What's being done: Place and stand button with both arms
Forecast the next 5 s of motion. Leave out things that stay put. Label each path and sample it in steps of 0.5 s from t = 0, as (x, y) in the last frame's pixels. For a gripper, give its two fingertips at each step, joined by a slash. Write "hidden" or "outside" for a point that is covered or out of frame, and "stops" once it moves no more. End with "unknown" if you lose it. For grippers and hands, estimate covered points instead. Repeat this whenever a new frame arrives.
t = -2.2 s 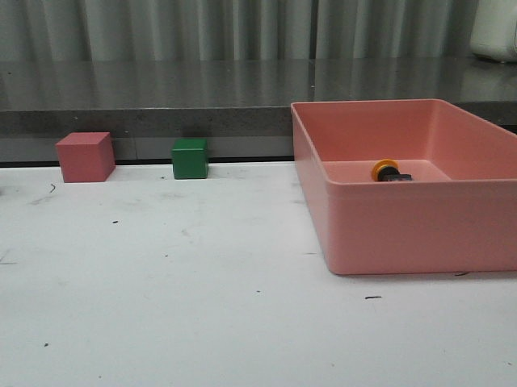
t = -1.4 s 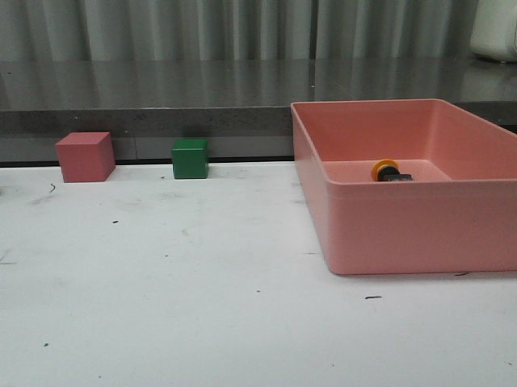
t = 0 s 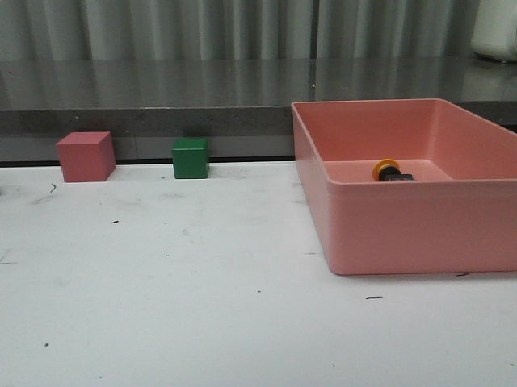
yellow-capped push button: (393, 179) (393, 179) (393, 179) (388, 148) (379, 96) (370, 44) (227, 94) (128, 196) (188, 214) (196, 224) (195, 224)
robot's right gripper: outside (478, 50)/outside (386, 137)/(435, 142) (375, 183)/(414, 187) (381, 166)/(408, 169) (352, 33)/(380, 44) (151, 89)/(187, 102) (111, 186)/(146, 201) (179, 210)/(211, 219) (179, 221)/(215, 230) (176, 138)/(207, 147)

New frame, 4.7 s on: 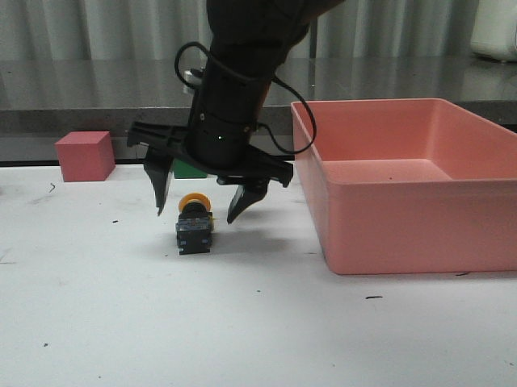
robot's left gripper: outside outside outside outside outside outside (43, 69)/(104, 63) (150, 163)/(205, 155) (177, 212)/(226, 209) (173, 222)/(217, 220) (175, 232)/(212, 231)
robot's right gripper: (170, 208)/(221, 221) (193, 94)/(193, 94) (350, 27)/(350, 27) outside outside outside stops

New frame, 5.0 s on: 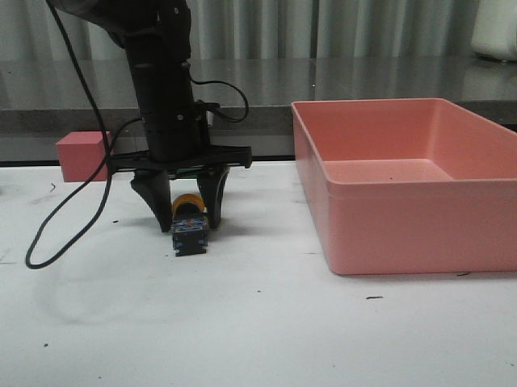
yellow-capped push button: (190, 226) (191, 210) (162, 140) (114, 104) (58, 83) (76, 155) (88, 212) (89, 220) (92, 220) stops
robot's left gripper: (175, 232)/(212, 231) (188, 212)/(213, 211) (169, 130)/(194, 129) (115, 88)/(143, 89) (58, 71)/(87, 70) (79, 137)/(104, 136) (91, 209)/(116, 208) (90, 215)/(118, 215) (84, 206)/(124, 205) (80, 153)/(120, 151) outside/(24, 28)

